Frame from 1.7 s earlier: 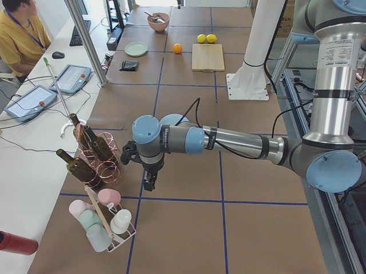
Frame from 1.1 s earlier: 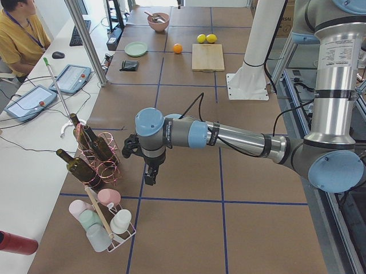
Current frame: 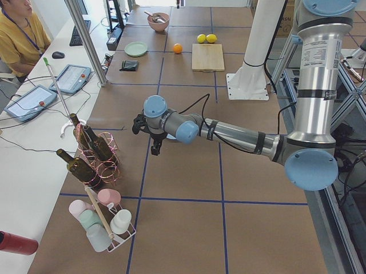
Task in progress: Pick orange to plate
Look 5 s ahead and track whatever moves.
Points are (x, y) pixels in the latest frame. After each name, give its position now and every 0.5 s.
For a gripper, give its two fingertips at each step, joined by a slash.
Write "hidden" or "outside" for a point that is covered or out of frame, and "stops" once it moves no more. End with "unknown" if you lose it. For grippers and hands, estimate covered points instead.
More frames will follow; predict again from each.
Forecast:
light blue plate: (174, 127) (174, 127) (174, 127) (174, 127) (174, 126) (174, 123) (168, 101) (170, 91) (175, 87) (180, 83) (181, 83)
robot's left gripper: (157, 154)/(164, 138) (166, 142)/(169, 129) (170, 143)/(173, 131) (172, 143)/(173, 135) (172, 141)/(173, 137) (173, 136)/(173, 136) (169, 106)/(169, 106) (180, 88)/(180, 87) (183, 90)/(183, 90) (183, 89)/(182, 86) (184, 86)/(182, 78)
robot's right gripper: (178, 7)/(177, 3) (179, 8)/(178, 5) (179, 9)/(178, 5) (179, 9)/(178, 6) (179, 9)/(178, 5) (179, 9)/(178, 5) (178, 8)/(177, 5) (178, 8)/(176, 5) (178, 8)/(176, 5) (176, 13)/(174, 10) (174, 31)/(174, 27)

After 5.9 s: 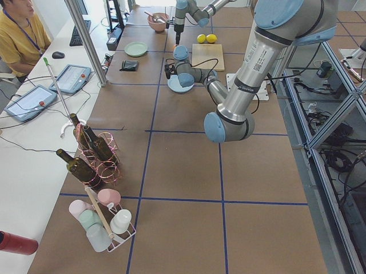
orange fruit: (177, 49) (177, 49) (177, 49) (177, 49) (177, 49) (177, 52) (177, 62) (177, 71) (178, 76) (179, 78) (180, 80)
robot's left gripper: (184, 86)/(183, 78) (184, 86)/(183, 78) (184, 86)/(183, 78) (184, 86)/(183, 78) (185, 86)/(183, 78) (184, 86)/(183, 77) (184, 82)/(183, 71) stops
robot's right gripper: (177, 47)/(177, 42) (177, 47)/(177, 42) (178, 49)/(178, 43) (178, 51)/(178, 45) (177, 52)/(177, 46) (176, 51)/(177, 46) (174, 60)/(176, 56) (175, 75)/(178, 71) (177, 81)/(180, 77) (178, 83)/(181, 78) (179, 80)/(182, 75)

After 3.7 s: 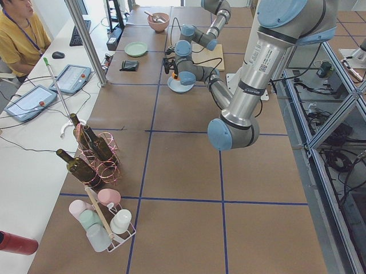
robot's left gripper: (182, 82)/(181, 69) (182, 82)/(181, 69) (182, 82)/(181, 69) (181, 82)/(180, 69) (178, 90)/(178, 77) (163, 125)/(169, 112) (144, 173)/(155, 158) (153, 188)/(161, 169) (158, 187)/(163, 167) (161, 188)/(166, 168) (165, 190)/(169, 170)
robot's right gripper: (176, 78)/(178, 74) (178, 82)/(181, 78) (178, 83)/(181, 78) (181, 73)/(184, 69) (175, 42)/(177, 39) (175, 16)/(174, 12) (179, 3)/outside (180, 2)/outside (180, 6)/(178, 2) stops

